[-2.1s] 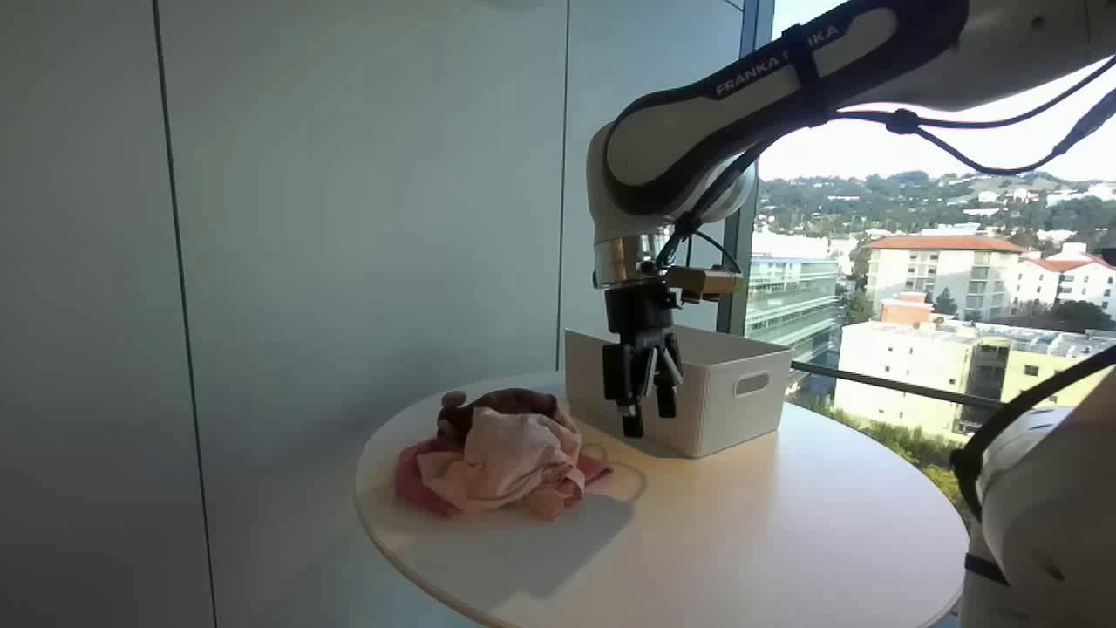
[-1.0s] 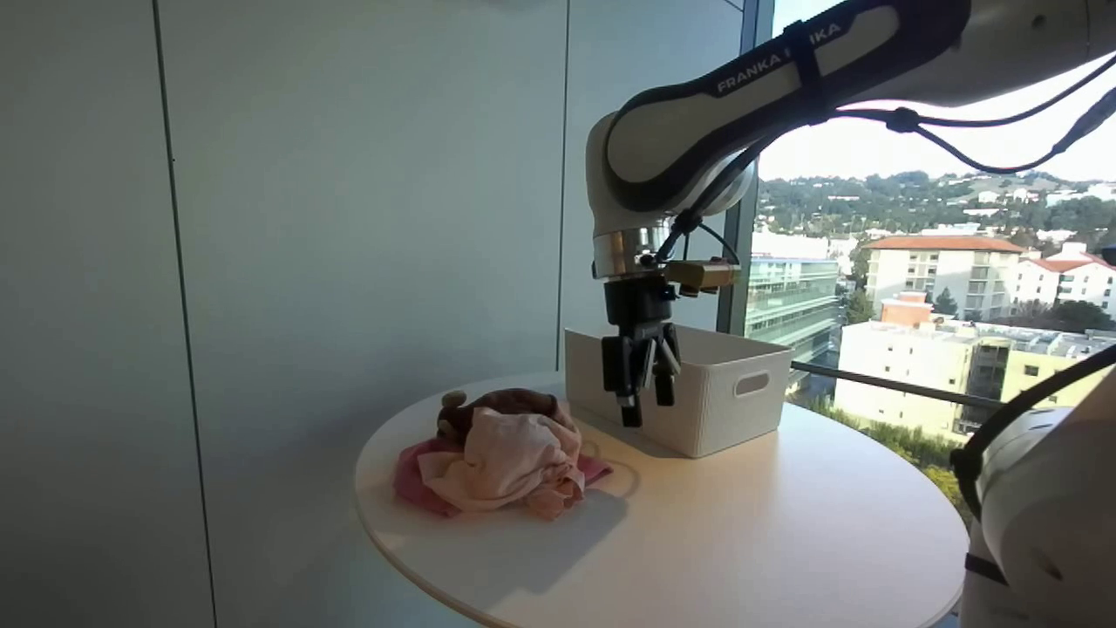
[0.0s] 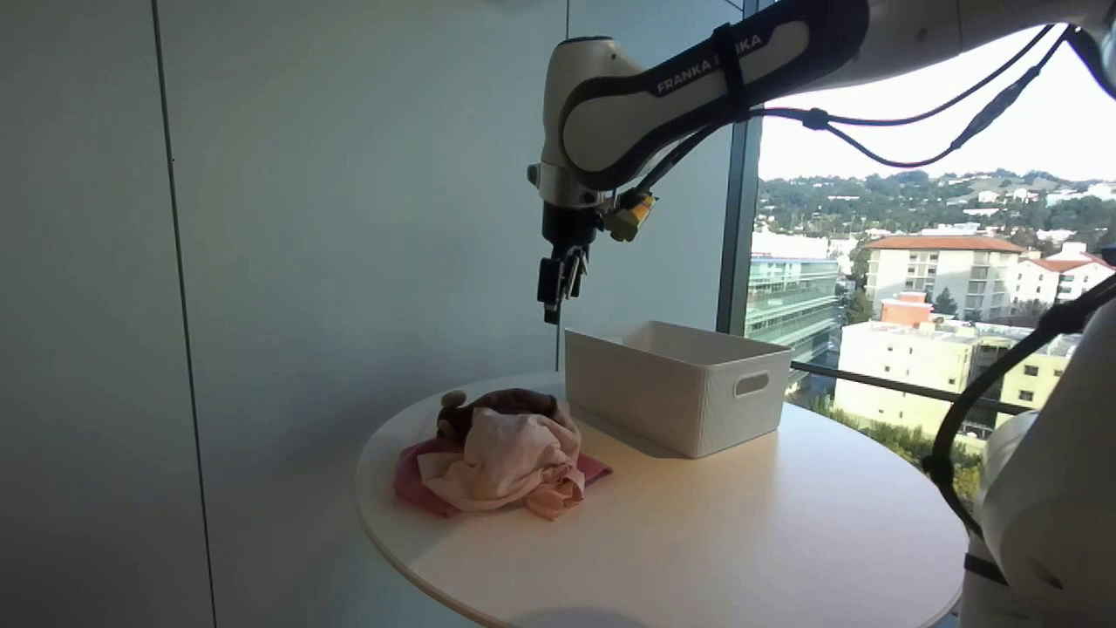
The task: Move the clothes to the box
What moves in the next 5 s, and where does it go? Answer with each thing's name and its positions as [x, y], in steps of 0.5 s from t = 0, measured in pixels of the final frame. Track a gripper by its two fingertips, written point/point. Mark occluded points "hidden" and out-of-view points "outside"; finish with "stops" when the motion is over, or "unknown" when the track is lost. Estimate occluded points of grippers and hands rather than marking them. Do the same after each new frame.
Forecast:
peach cloth: [506, 461] [506, 461] [507, 462] [511, 462] [518, 438] [588, 374] [731, 325] [749, 267] [683, 285] [652, 340] hidden
brown plush animal: [497, 415] [497, 415] [497, 415] [501, 417] [506, 363] [590, 283] [721, 221] [751, 168] [683, 194] [649, 274] hidden
gripper: [573, 292]/[555, 319] [517, 345]/[503, 367] [505, 403]/[492, 422] [512, 423]/[504, 433] [517, 370]/[514, 374] [590, 283]/[585, 287] [742, 229]/[735, 234] [758, 156]/[751, 163] [686, 201]/[680, 207] [660, 258]/[648, 272] [661, 218]/[637, 244]

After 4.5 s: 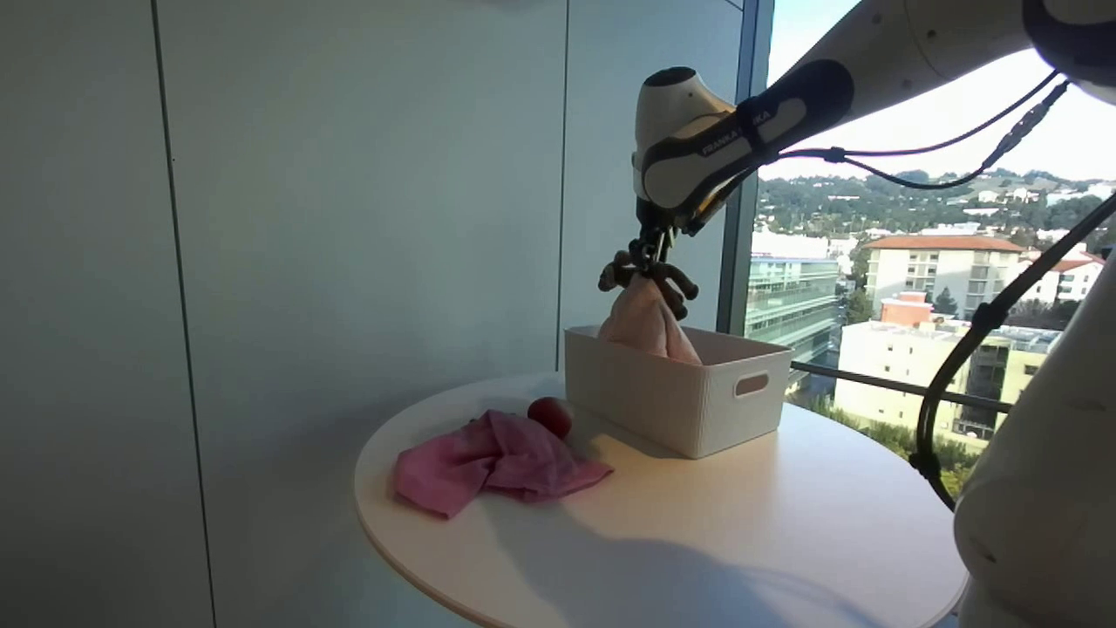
gripper: [660, 259]/[647, 274] [657, 213]/[634, 240] [567, 228]/[548, 250] [537, 332]/[529, 350] [527, 384]/[524, 402] [532, 415]/[528, 437] [520, 438]/[515, 455] [516, 427]/[514, 431] [534, 359]/[531, 362] [566, 364]/[557, 378] [562, 378]/[550, 399]

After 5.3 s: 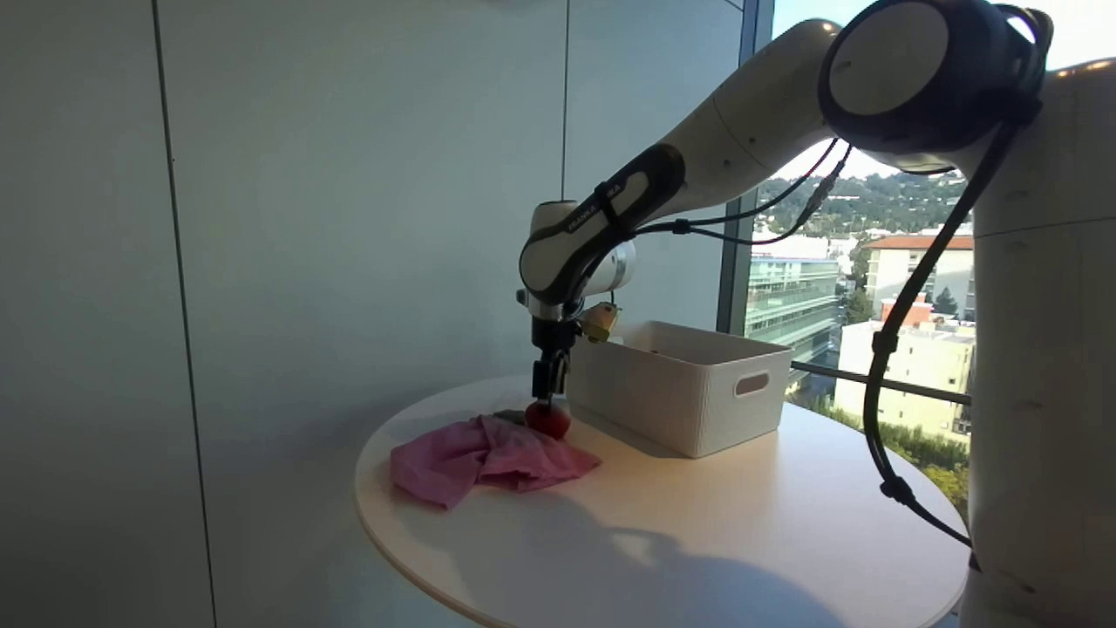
red plush radish with green leaves: [537, 420] [532, 417] [530, 394] [598, 332] [695, 316] [742, 317] hidden hidden hidden hidden hidden
gripper: [558, 393]/[545, 414] [550, 415]/[542, 429] [548, 385]/[545, 390] [607, 309]/[602, 314] [731, 287]/[724, 294] [769, 289]/[762, 296] [699, 288]/[675, 308] [631, 296]/[601, 320] [548, 316]/[525, 340] [521, 376]/[508, 396] [506, 411]/[496, 434]

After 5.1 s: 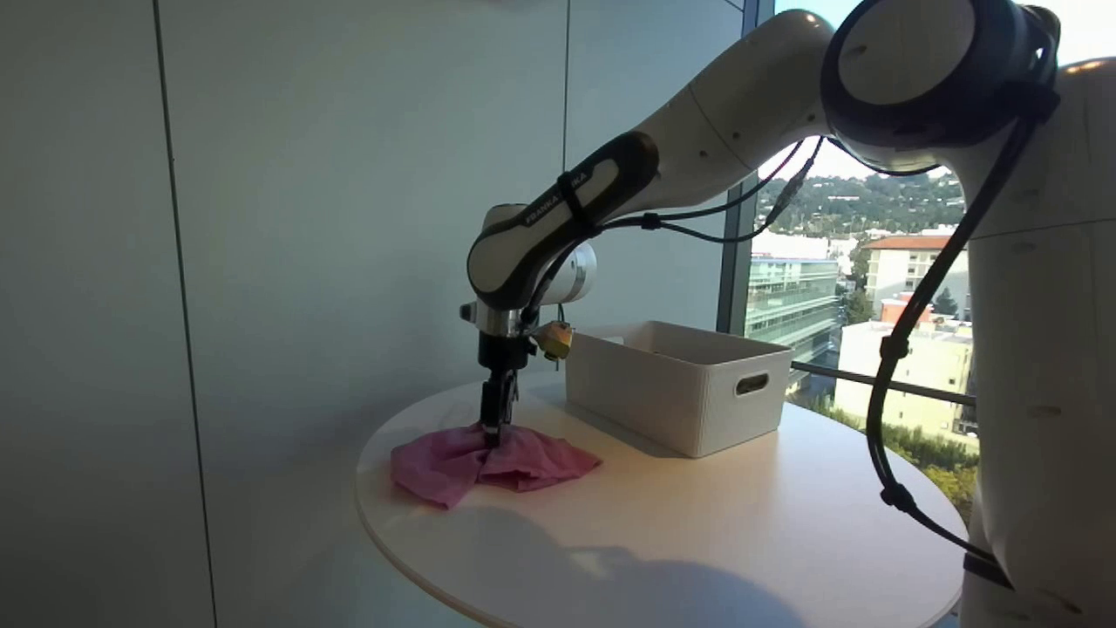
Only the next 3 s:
pink cloth: [485, 461] [485, 464] [487, 452] [556, 396] [649, 325] [674, 303] [685, 293]
gripper: [504, 422]/[493, 445] [501, 447]/[492, 466] [499, 440]/[495, 446] [533, 351]/[530, 356] [650, 285]/[646, 290] [719, 265]/[714, 269] [693, 275]/[689, 279]

